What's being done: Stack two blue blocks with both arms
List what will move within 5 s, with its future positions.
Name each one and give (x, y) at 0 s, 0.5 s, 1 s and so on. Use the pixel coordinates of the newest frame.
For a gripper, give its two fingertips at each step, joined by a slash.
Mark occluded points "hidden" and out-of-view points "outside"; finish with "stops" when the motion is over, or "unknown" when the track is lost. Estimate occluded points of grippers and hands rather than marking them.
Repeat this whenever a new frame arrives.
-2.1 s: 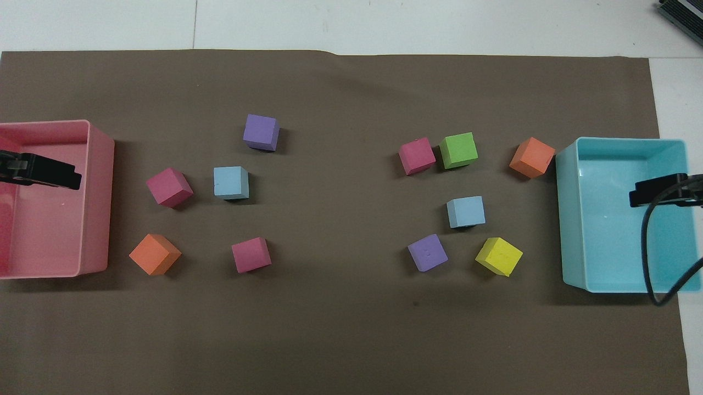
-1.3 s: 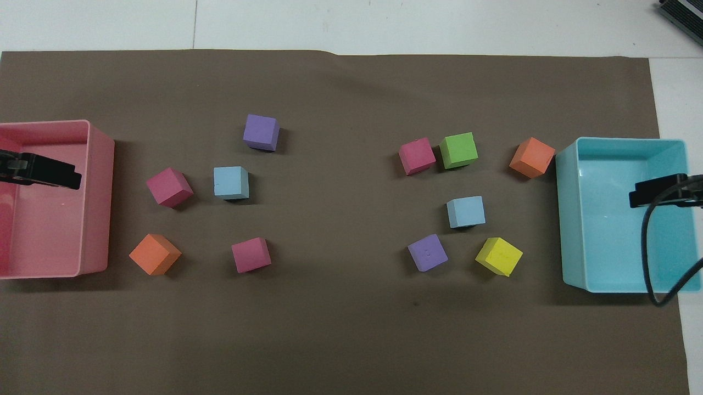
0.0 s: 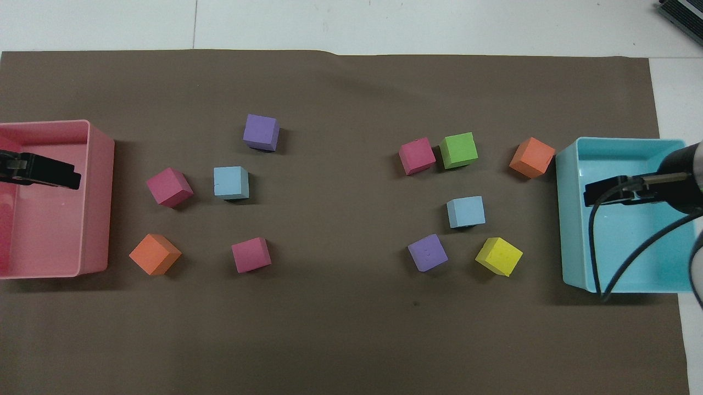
light blue block: (466, 212) (466, 212) (466, 212) (466, 212) (466, 212) (466, 212) (466, 212) (466, 212) (466, 212) (473, 201) (433, 196)
robot's right gripper: (653, 195)/(592, 198) (583, 183)/(529, 187) (530, 187)/(484, 190) (505, 202)/(464, 203) (489, 204)/(450, 204) (486, 209)/(448, 210) (484, 211)/(447, 211) (481, 212)/(449, 213) (476, 206)/(451, 206) (486, 204)/(458, 203) (451, 198)/(421, 199)

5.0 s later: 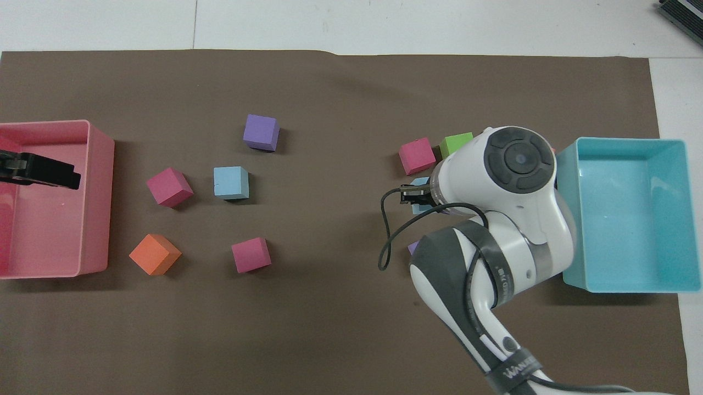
light blue block: (431, 195) hidden hidden hidden hidden hidden hidden hidden (336, 215) stops
robot's left gripper: (73, 181)/(9, 176) (73, 181)/(9, 176) (73, 181)/(9, 176) (73, 181)/(9, 176) (73, 181)/(9, 176) (76, 182)/(12, 177) (78, 183)/(14, 177) (80, 182)/(17, 177) (91, 166)/(29, 162) (143, 151)/(89, 149) (200, 160)/(155, 159)
robot's right gripper: (447, 198)/(417, 198) (372, 205)/(344, 204) (347, 204)/(321, 203) (346, 212)/(321, 212) (348, 215)/(323, 215) (349, 217)/(325, 216) (354, 216)/(318, 215) (367, 192)/(324, 189) (403, 181)/(362, 180) (400, 191)/(367, 186) (389, 206)/(361, 197)

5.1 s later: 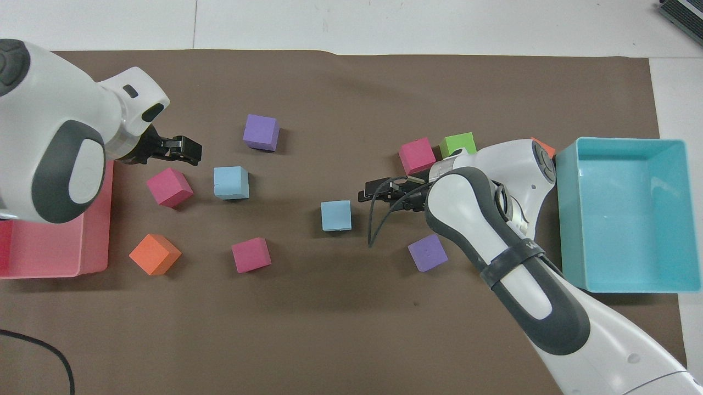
light blue block: (231, 182) (231, 182) (231, 182) (231, 182) (229, 182) (231, 178) (255, 171) (307, 184) hidden hidden hidden
robot's left gripper: (211, 163)/(167, 163) (233, 172)/(192, 173) (243, 174)/(204, 176) (245, 181)/(208, 183) (240, 182)/(217, 183) (241, 179)/(218, 180) (267, 168)/(241, 171) (319, 184)/(293, 187) (345, 202)/(320, 204) (345, 204)/(321, 206) (345, 208)/(321, 210)
robot's right gripper: (388, 207)/(362, 198) (382, 204)/(379, 203) (379, 206)/(379, 206) (373, 209)/(373, 208) stops

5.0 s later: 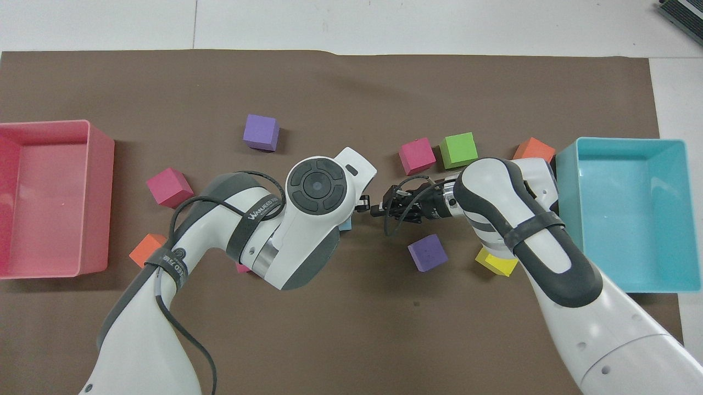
robot's left gripper: (345, 209)/(321, 211) (346, 212)/(322, 213) (348, 218)/(324, 219) (349, 217)/(325, 219) (351, 220)/(327, 222) (350, 220)/(326, 222) (354, 219)/(319, 221) (356, 216)/(315, 220) (320, 195)/(275, 200) (236, 184)/(186, 186) (168, 169)/(113, 169)
robot's right gripper: (372, 211)/(372, 211) (372, 211)/(372, 211) (372, 211)/(372, 211) (372, 211)/(372, 211) (372, 211)/(372, 211) (372, 211)/(372, 211) (372, 211)/(372, 211) (372, 211)/(372, 211) (372, 211)/(372, 210) (387, 203)/(385, 202) (438, 191)/(410, 188)

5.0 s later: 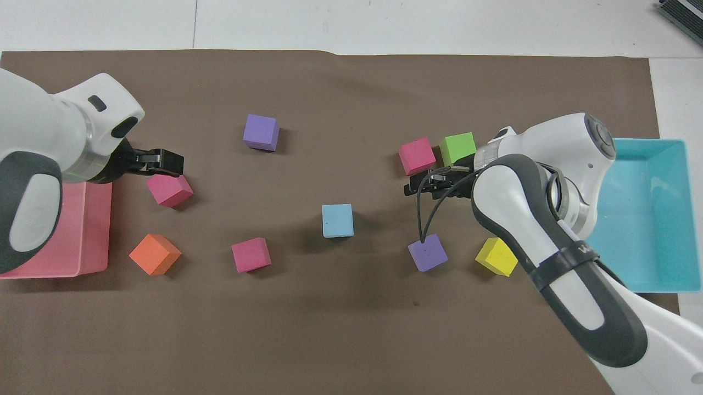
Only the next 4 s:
robot's left gripper: (174, 169)/(119, 169) (112, 176)/(51, 174) (100, 188)/(36, 186) (90, 196)/(26, 196) (83, 192)/(21, 194) stops
robot's right gripper: (433, 193)/(408, 190) (491, 170)/(450, 173) (542, 164)/(498, 166) (590, 170)/(543, 169) (642, 181)/(587, 181) (670, 183)/(609, 183) (679, 196)/(616, 197) (680, 195)/(616, 196) (702, 198)/(636, 198)

